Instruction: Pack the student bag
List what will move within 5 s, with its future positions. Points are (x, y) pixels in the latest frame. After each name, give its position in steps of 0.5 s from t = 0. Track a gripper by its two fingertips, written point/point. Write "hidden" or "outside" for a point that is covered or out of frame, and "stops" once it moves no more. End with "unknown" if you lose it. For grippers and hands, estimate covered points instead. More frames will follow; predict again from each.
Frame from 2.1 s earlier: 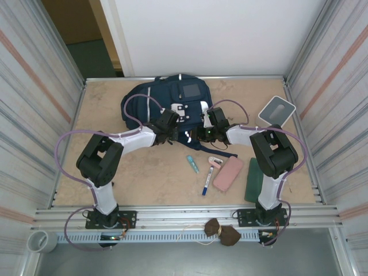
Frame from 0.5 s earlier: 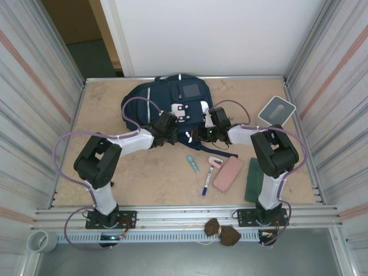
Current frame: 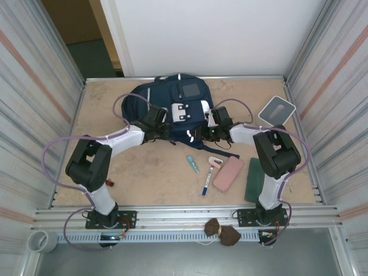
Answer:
navy blue backpack: (170, 108) (170, 108) (170, 108) (171, 108) (171, 108) (173, 108) (175, 108) (176, 108) (179, 109) (182, 110) (183, 111)
robot's left gripper: (165, 130)/(165, 130) (161, 131)/(162, 131) (153, 131)/(153, 131) (167, 133)/(168, 133) (170, 134)/(171, 134) (163, 133)/(163, 133) (168, 135)/(169, 135) (171, 137)/(172, 137) (172, 138)/(172, 138) (166, 137)/(166, 137) (170, 138)/(170, 138)
robot's right gripper: (197, 134)/(201, 135) (202, 133)/(205, 133) (205, 126)/(210, 127) (202, 122)/(212, 123) (196, 129)/(200, 131) (203, 127)/(203, 127) (208, 119)/(210, 120) (196, 129)/(208, 134) (191, 131)/(192, 132) (206, 131)/(206, 131) (205, 126)/(215, 131)

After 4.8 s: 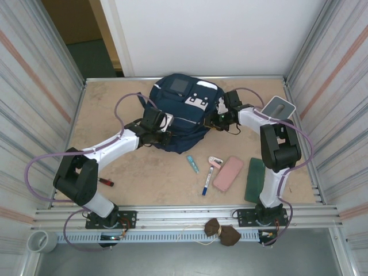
navy blue backpack: (182, 110) (181, 111) (164, 110) (166, 111) (167, 111) (168, 109) (168, 111) (166, 111) stops
robot's left gripper: (168, 138)/(169, 138) (171, 139)/(172, 140) (161, 135)/(162, 135) (175, 134)/(175, 134) (177, 134)/(177, 134) (168, 135)/(168, 135) (172, 135)/(172, 135) (181, 136)/(182, 136) (165, 135)/(165, 135) (138, 131)/(144, 130) (171, 120)/(184, 126)
robot's right gripper: (205, 125)/(209, 126) (194, 134)/(202, 139) (187, 125)/(188, 125) (205, 104)/(208, 106) (192, 126)/(203, 131) (200, 125)/(200, 125) (206, 110)/(209, 112) (195, 127)/(205, 132) (201, 130)/(201, 130) (199, 130)/(199, 130) (211, 123)/(222, 126)

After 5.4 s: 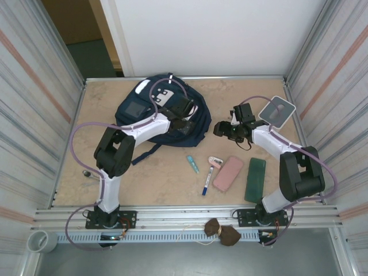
pink pencil case: (228, 174) (228, 174) (228, 174) (228, 174) (232, 173) (219, 145) (197, 116) (181, 102) hidden hidden hidden
robot's left gripper: (180, 120)/(188, 126) (180, 117)/(181, 117) (175, 109)/(176, 109) (176, 109)/(176, 110) (176, 110)/(176, 110) (174, 104)/(175, 104) (171, 92)/(171, 92) (170, 89)/(170, 89) (169, 89)/(169, 88) (169, 88)/(169, 88) (170, 92)/(170, 92)
robot's right gripper: (216, 131)/(229, 135) (221, 147)/(242, 150) (223, 167)/(244, 173) (218, 174)/(237, 181) (223, 175)/(236, 180) (222, 148)/(236, 152) (184, 113)/(195, 117) (169, 105)/(181, 111) (171, 105)/(175, 108) (177, 109)/(187, 114) (234, 132)/(252, 140)

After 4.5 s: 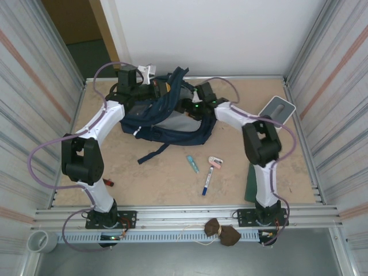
dark green pencil case: (255, 180) (255, 180) (255, 180) (249, 178) (236, 138) (220, 128) (204, 117) (188, 107) (182, 109) (176, 108) (171, 108)
robot's left gripper: (169, 88)/(169, 88) (170, 92)/(170, 92) (170, 93)/(170, 93) (170, 94)/(171, 94) (171, 94)/(171, 94) (172, 95)/(172, 95) (173, 96)/(173, 96) (172, 93)/(173, 93) (172, 93)/(173, 92) (172, 93)/(173, 93) (174, 96)/(175, 96)
robot's right gripper: (176, 109)/(186, 114) (233, 131)/(252, 139) (248, 159)/(267, 168) (246, 162)/(258, 170) (232, 126)/(246, 133) (225, 143)/(242, 147) (220, 133)/(233, 136) (181, 114)/(191, 116) (176, 115)/(188, 118) (172, 109)/(178, 111) (188, 115)/(197, 119)

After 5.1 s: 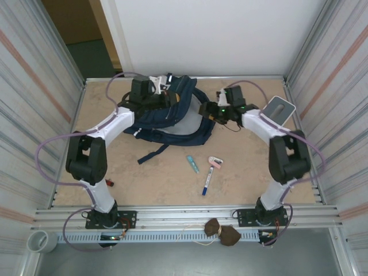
navy blue backpack: (168, 112) (169, 112) (173, 112) (178, 112) (184, 113) (189, 114) stops
robot's left gripper: (178, 99)/(179, 99) (154, 111)/(165, 111) (134, 123)/(146, 121) (155, 118)/(165, 128) (166, 127)/(168, 141) (172, 130)/(172, 135) (172, 132)/(172, 133) stops
robot's right gripper: (199, 112)/(209, 117) (200, 124)/(214, 127) (210, 131)/(216, 133) (226, 118)/(237, 123) (224, 123)/(237, 128) (216, 127)/(230, 131) (190, 138)/(204, 137) (188, 139)/(199, 137) (189, 134)/(197, 133) (194, 134)/(196, 134) (194, 134)/(195, 134)

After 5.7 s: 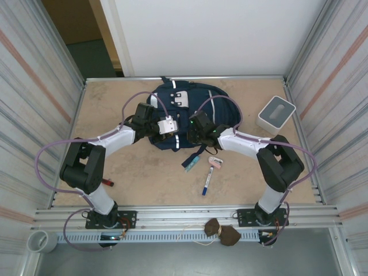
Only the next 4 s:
robot's right gripper: (191, 135)/(195, 135) (192, 134)/(198, 133) (195, 134)/(198, 133) (193, 135)/(194, 135) (201, 135)/(202, 135) (207, 137)/(210, 136) (207, 135)/(213, 134) (209, 135)/(212, 134) (212, 135)/(213, 134)

